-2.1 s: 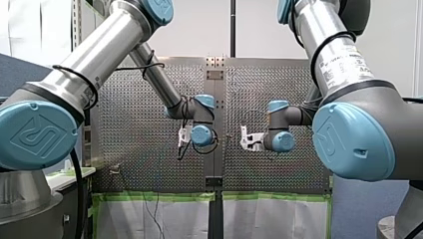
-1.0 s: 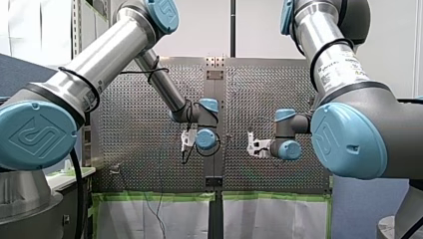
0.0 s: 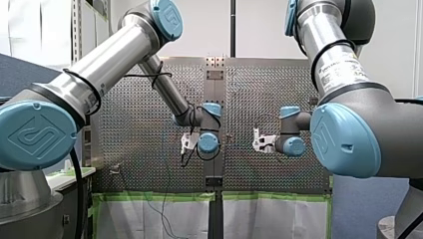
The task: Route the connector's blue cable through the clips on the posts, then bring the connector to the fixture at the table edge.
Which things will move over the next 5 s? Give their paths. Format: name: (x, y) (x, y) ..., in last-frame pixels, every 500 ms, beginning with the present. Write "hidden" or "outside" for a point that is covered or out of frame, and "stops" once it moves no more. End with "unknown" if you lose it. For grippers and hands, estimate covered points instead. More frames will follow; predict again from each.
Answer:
robot's left gripper: (211, 144) (214, 146) (214, 142) (216, 140) (218, 135) (219, 135) (218, 142) (217, 137) stops
robot's right gripper: (264, 141) (264, 141) (265, 141) (266, 138) (265, 137) (264, 136) (264, 136) (265, 135) (267, 134) (268, 134) (271, 133)

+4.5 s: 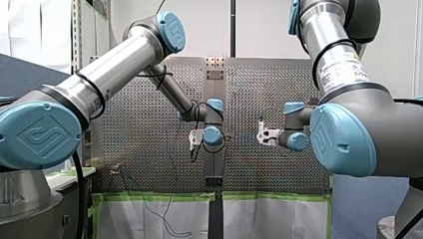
robot's left gripper: (218, 139) (215, 137) (215, 137) (213, 134) (212, 134) (215, 137) (215, 139) (217, 141) (221, 137) (223, 142) (228, 138)

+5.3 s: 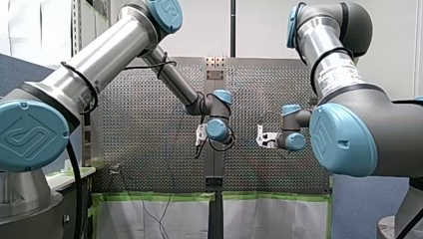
thin blue cable: (171, 165) (171, 165) (170, 163) (169, 161) (168, 158) (169, 157) (168, 156) (168, 156) (174, 157) (178, 157) (180, 154)
robot's left gripper: (229, 138) (229, 138) (228, 135) (221, 122) (214, 114) (210, 106) (204, 100) (196, 95) (191, 118) (184, 139) (176, 147)
robot's right gripper: (267, 139) (267, 139) (267, 140) (266, 141) (266, 141) (266, 141) (266, 141) (267, 142) (276, 142) (280, 130) (281, 119)

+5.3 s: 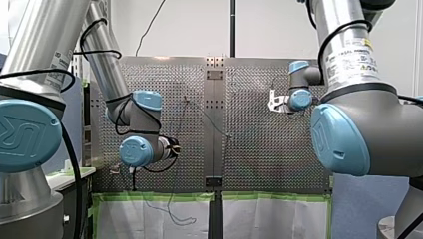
thin blue cable: (181, 152) (185, 147) (188, 144) (190, 144) stops
robot's left gripper: (175, 147) (174, 148) (172, 148) (170, 150) stops
robot's right gripper: (288, 107) (298, 89) (303, 85) (316, 102) (323, 98) (316, 103) (311, 102) stops

